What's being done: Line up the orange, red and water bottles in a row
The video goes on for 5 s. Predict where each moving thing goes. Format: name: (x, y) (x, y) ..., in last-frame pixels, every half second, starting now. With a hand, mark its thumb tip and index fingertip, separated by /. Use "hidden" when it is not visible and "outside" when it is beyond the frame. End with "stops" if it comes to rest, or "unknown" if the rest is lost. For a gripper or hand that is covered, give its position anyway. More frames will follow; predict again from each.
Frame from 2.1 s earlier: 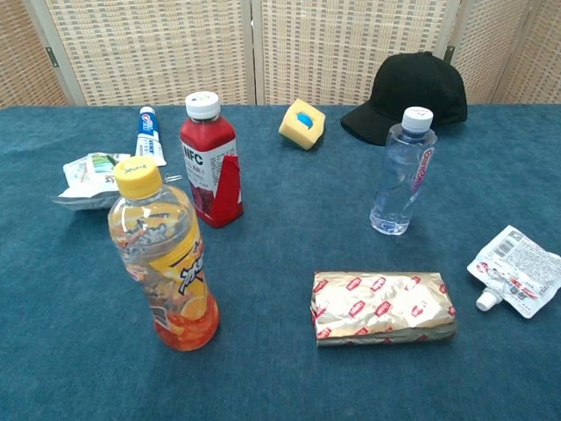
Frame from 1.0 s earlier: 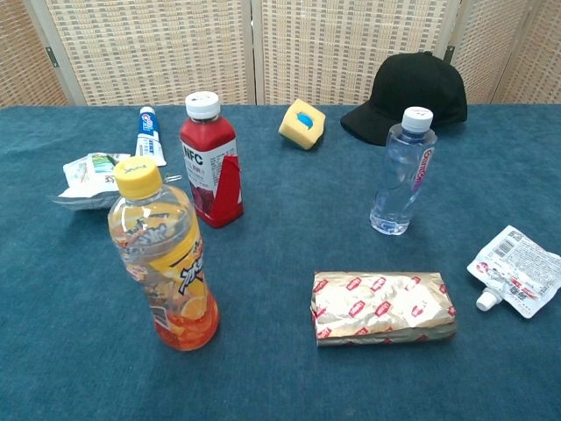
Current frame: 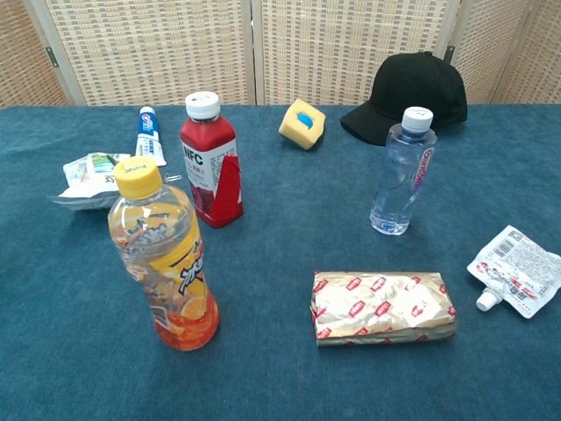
red juice bottle with white cap: (211, 161) (211, 161) (211, 161) (211, 161) (211, 161) (211, 161) (216, 159) (240, 148) (264, 161) (265, 168) (264, 171)
left robot hand: outside (49, 146)/(83, 61) (114, 156)/(144, 76) (167, 169)/(191, 96) (198, 176)/(221, 106) (214, 182)/(237, 124) (223, 176)/(236, 128) (249, 165)/(257, 119) (274, 181)/(281, 131) (266, 177)/(286, 109) (213, 143)/(239, 68)

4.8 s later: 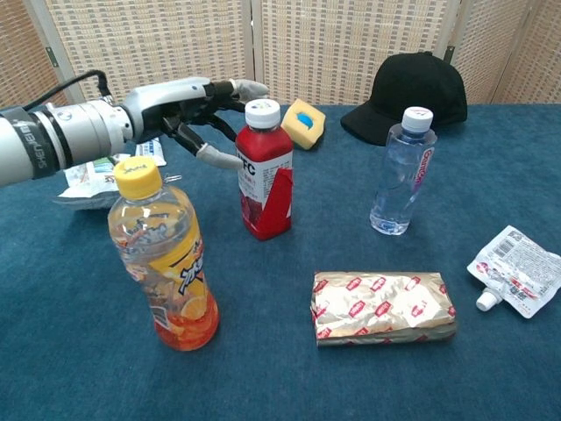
orange drink bottle with yellow cap: (164, 255) (164, 255) (164, 255) (164, 255) (164, 255) (164, 255) (164, 255) (164, 255) (167, 252) (156, 239) (139, 180)
left robot hand: (243, 164)/(267, 89) (168, 112)/(196, 35) (95, 121)/(133, 50) (25, 152)/(79, 77) (0, 210)/(75, 127) (40, 268)/(136, 171) (96, 306)/(192, 203) (143, 306)/(225, 206) (176, 286)/(238, 218) (171, 267)/(219, 216) (162, 189)/(200, 145)

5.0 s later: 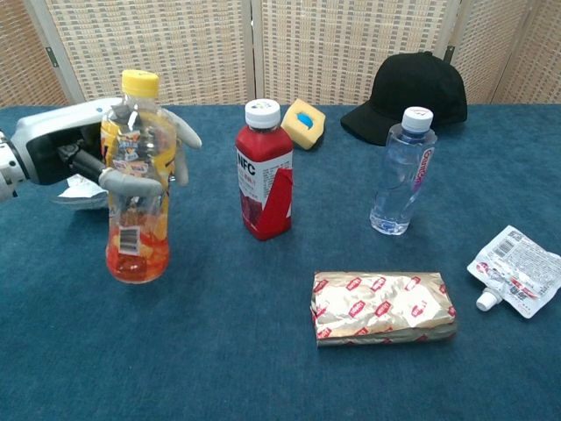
orange drink bottle with yellow cap: (139, 180) (158, 154) (174, 150) (171, 154) (160, 159) (152, 162) stops
left robot hand: (162, 189)/(200, 145) (183, 159)/(208, 119) (201, 150)/(216, 115) (196, 154)/(206, 96) (184, 170)/(195, 102) (175, 188)/(190, 117) (175, 193)/(192, 117) (157, 158)/(175, 85) (112, 95)/(138, 36) (85, 58)/(116, 6) outside

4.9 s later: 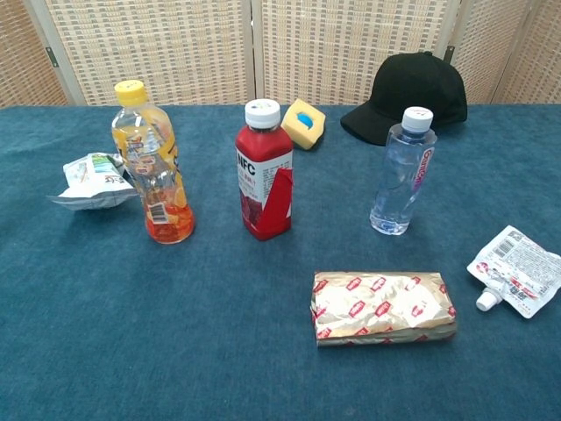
clear water bottle: (402, 173) (402, 173) (402, 173) (402, 173) (402, 173) (402, 173) (390, 163) (370, 162) (352, 170) (358, 172) (360, 172)
right robot hand: outside outside outside outside (479, 184)/(453, 109) (406, 185)/(387, 127) (383, 167)/(370, 130) (357, 161)/(347, 137) (340, 169)/(329, 145) (344, 167)/(329, 133) (364, 149)/(345, 93)

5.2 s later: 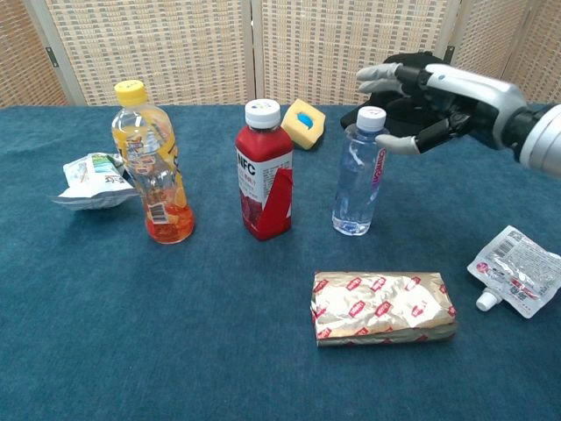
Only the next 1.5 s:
right robot hand: (377, 139)/(358, 75) (543, 88)/(529, 21) outside outside

